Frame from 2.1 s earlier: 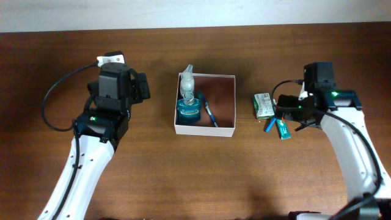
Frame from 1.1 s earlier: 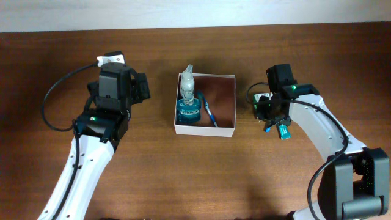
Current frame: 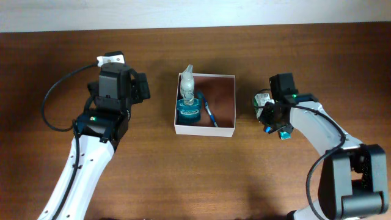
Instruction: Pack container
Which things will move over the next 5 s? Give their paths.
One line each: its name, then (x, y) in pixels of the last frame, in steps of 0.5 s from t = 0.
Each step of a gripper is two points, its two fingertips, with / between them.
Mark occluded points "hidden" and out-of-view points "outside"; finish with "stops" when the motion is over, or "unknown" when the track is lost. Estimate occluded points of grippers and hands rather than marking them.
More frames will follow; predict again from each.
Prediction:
blue razor: (274, 120) (274, 120) (273, 120) (273, 119) hidden hidden (217, 107) (220, 107) stops
teal toothpaste tube: (280, 120) (280, 120) (281, 120) (283, 123) (285, 127) hidden hidden hidden (285, 127) stops
robot's right gripper: (270, 121)/(275, 123) (268, 122)/(274, 125) (271, 124)/(272, 124) (274, 129)/(275, 129) (271, 102)/(272, 102) (231, 104)/(231, 104) (216, 109)/(232, 108) (250, 99)/(278, 100) (279, 118)/(309, 122) (271, 129)/(297, 130) (281, 131)/(287, 131)

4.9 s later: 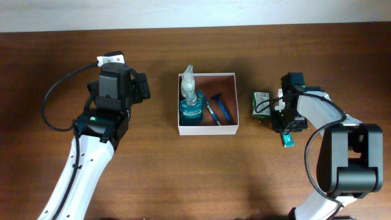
teal toothpaste tube: (285, 128) (287, 129) (271, 130) (271, 130) (271, 130) (271, 130) (279, 122) (250, 133) stops
robot's right gripper: (279, 130)/(288, 129) (285, 132)/(285, 132) (268, 110)/(273, 110) (254, 109)/(283, 111) (261, 122)/(279, 125) (267, 131)/(280, 134) (276, 122)/(278, 122) (231, 102)/(234, 102) (256, 116)/(259, 116) (247, 128)/(264, 128) (244, 134)/(262, 133)

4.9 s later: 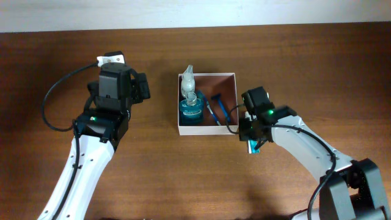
teal toothpaste tube: (250, 133) (250, 133) (252, 133) (254, 132) (257, 131) (256, 130) (259, 130) (263, 132) (245, 105) (226, 94) (213, 93)
robot's right gripper: (244, 132)/(262, 132) (245, 137)/(261, 137) (252, 139)/(268, 140) (255, 140)/(264, 140) (259, 140)/(259, 140) (248, 135)/(269, 135) (253, 123)/(269, 123) (266, 135)/(266, 135) (246, 89)/(246, 89) (220, 94)/(223, 93) (215, 92)/(226, 91)

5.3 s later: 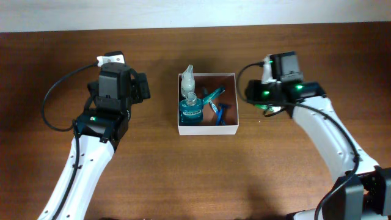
green and white soap pack: (268, 103) (268, 103) (268, 103) (267, 103) (266, 103) (267, 102) (268, 102) (268, 102) hidden (302, 46) (301, 46)
robot's right gripper: (245, 92)/(260, 93) (261, 94)/(288, 99) (260, 95)/(284, 106) (261, 97)/(285, 106) (261, 97)/(285, 106) (260, 96)/(285, 103) (259, 94)/(286, 99) (257, 99)/(283, 103) (258, 102)/(280, 106) (264, 91)/(285, 94) (270, 90)/(299, 95)

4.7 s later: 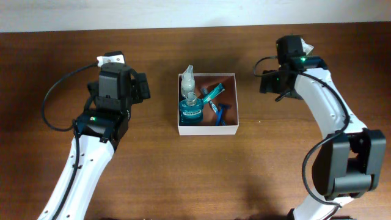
robot's right gripper: (267, 88)/(294, 92) (275, 94)/(293, 96) (282, 95)/(284, 96) (277, 78)/(307, 82) (303, 55)/(335, 54) (313, 48)/(345, 38) (306, 46)/(334, 37) (297, 42)/(322, 36) (293, 46)/(316, 39) (290, 54)/(313, 48) (288, 55)/(305, 50)

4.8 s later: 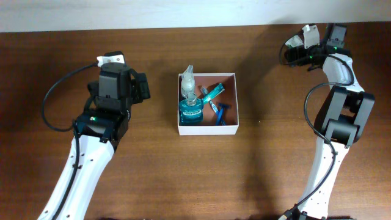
green and white soap pack: (297, 46) (295, 45) (294, 47) (292, 49) (283, 49) (245, 64) (220, 87) (211, 114) stops
robot's right gripper: (287, 54)/(309, 48) (291, 53)/(303, 50) (295, 52)/(304, 51) (287, 54)/(296, 53) (282, 55)/(292, 55) (236, 75)/(246, 72) (220, 88)/(239, 82) (225, 86)/(246, 80) (270, 101)/(309, 88) (326, 194)/(374, 183) (294, 193)/(332, 185)

